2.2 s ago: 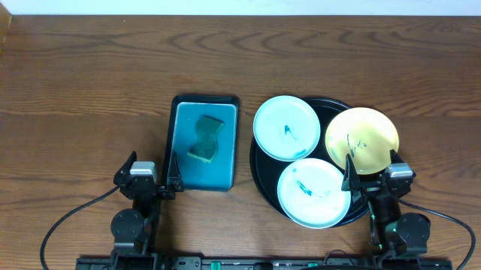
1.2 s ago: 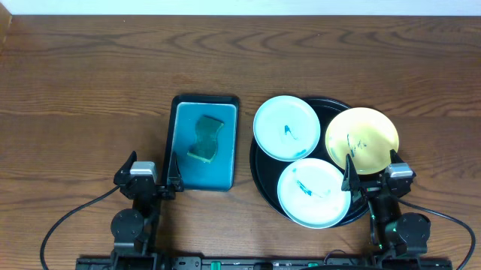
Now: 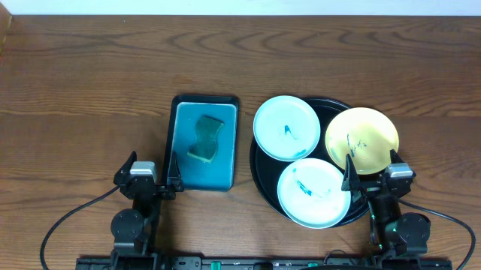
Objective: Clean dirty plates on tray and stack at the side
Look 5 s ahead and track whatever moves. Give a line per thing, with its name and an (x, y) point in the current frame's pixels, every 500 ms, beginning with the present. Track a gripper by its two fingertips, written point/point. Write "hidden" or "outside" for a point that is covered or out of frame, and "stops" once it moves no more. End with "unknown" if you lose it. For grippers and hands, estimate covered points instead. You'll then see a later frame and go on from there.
robot's left gripper: (135, 154)/(172, 154) (135, 154)/(172, 154) (135, 154)/(172, 154) (135, 154)/(172, 154) (139, 160)/(174, 157) (140, 148)/(176, 145) (147, 180)/(182, 174) (149, 152)/(182, 146) (176, 133)/(204, 133) (195, 134)/(216, 136) (199, 137)/(212, 138)
robot's right gripper: (348, 155)/(389, 152) (348, 155)/(389, 152) (348, 155)/(389, 152) (348, 155)/(389, 152) (348, 156)/(387, 154) (349, 159)/(388, 160) (350, 153)/(390, 156) (343, 152)/(382, 152) (341, 152)/(377, 153) (340, 154)/(374, 156) (341, 154)/(374, 156)

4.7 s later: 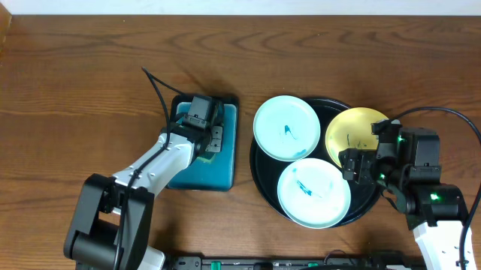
robot's left gripper: (197, 135)/(215, 137) (203, 137)/(205, 137) (203, 138)/(206, 138) (199, 143)/(211, 143) (199, 147)/(211, 147) (208, 146)/(210, 146) (204, 143)/(206, 143) (201, 147)/(203, 147) stops
robot's right gripper: (341, 154)/(374, 156) (341, 155)/(374, 156) (341, 155)/(374, 156) (341, 155)/(374, 156) (341, 155)/(374, 157) (341, 155)/(374, 157) (341, 155)/(374, 157) (340, 166)/(371, 169) (338, 181)/(360, 186) (338, 183)/(351, 187) (339, 183)/(339, 183)

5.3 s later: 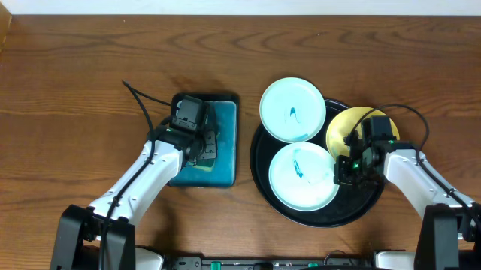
green and yellow sponge: (204, 149) (210, 122) (205, 113) (203, 114) (202, 116) (202, 130) (216, 149) (231, 145) (242, 126) (292, 149) (289, 155)
pale mint plate: (304, 176) (296, 171) stops
pale mint plate: (292, 110) (299, 105) stops
robot's left gripper: (202, 147)/(204, 147) (207, 117)/(210, 117) (199, 111)/(200, 111) (198, 111)/(199, 111) (198, 112)/(199, 112) (199, 130)/(201, 130) (213, 148)/(215, 148) (226, 158)/(228, 158) (238, 127)/(240, 127) (289, 149)/(291, 150) (297, 171)/(299, 172)
robot's right gripper: (335, 179)/(335, 179) (326, 169)/(326, 169) stops

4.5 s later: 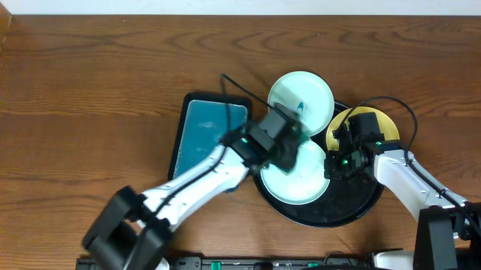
green and yellow sponge: (292, 149) (289, 155) (286, 162) (288, 165) (295, 162) (277, 169) (281, 168) (235, 140) (217, 138) (209, 145) (204, 149)
pale mint plate: (295, 170) (295, 171) (295, 172) (295, 172) (295, 170) (294, 174) (294, 174) (294, 174) (299, 160) (304, 144) (300, 134)
robot's left gripper: (289, 149)/(291, 150) (297, 171)/(299, 172) (279, 154)/(281, 154) (296, 183)/(298, 184) (290, 162)/(292, 163) (272, 169)/(274, 169) (289, 181)/(291, 181) (244, 135)/(246, 136) (202, 143)/(204, 143) (202, 147)/(204, 147) (202, 147)/(204, 147)
robot's right gripper: (327, 170)/(327, 170) (327, 171)/(327, 171) (326, 173)/(326, 173) (328, 175)/(328, 175) (326, 175)/(326, 175) (326, 175)/(326, 175) (327, 176)/(327, 176) (324, 175)/(330, 176) (318, 171)/(318, 171) (338, 147)/(338, 147) (336, 123)/(336, 123)

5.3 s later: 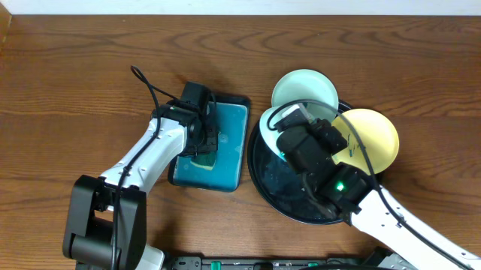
pale mint plate: (289, 135) (289, 135) (290, 135) (290, 135) (297, 130) (347, 116) (427, 119) (431, 142) (422, 139) stops
robot's right gripper: (319, 121)/(319, 121) (314, 122)/(314, 122) (315, 121)/(315, 121) (315, 121)/(315, 121) (321, 120)/(321, 120) (382, 124)/(382, 124) (465, 155)/(465, 155) (455, 179)/(455, 179) (435, 144)/(441, 157) (390, 130)/(402, 136) (394, 141)/(397, 143)

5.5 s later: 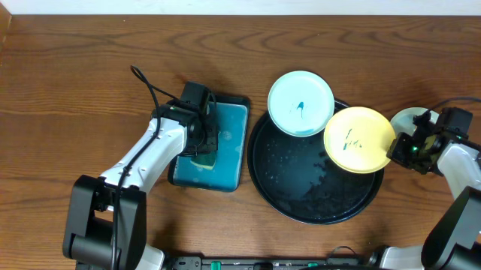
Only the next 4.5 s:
green and yellow sponge: (204, 149) (205, 148) (205, 147) (207, 147) (212, 147) (215, 142) (213, 132) (212, 143) (212, 134) (213, 124)
yellow plate: (360, 140) (338, 151) (316, 163) (303, 169) stops
robot's left gripper: (203, 146)/(205, 146) (203, 146)/(205, 146) (203, 146)/(205, 146) (211, 134)/(213, 134) (211, 142)/(213, 142) (211, 144)/(213, 144) (207, 130)/(209, 130) (208, 142)/(210, 142) (206, 125)/(208, 125) (206, 123)/(207, 123)
robot's right gripper: (390, 153)/(390, 153) (362, 149)/(362, 149) (336, 172)/(336, 172) stops

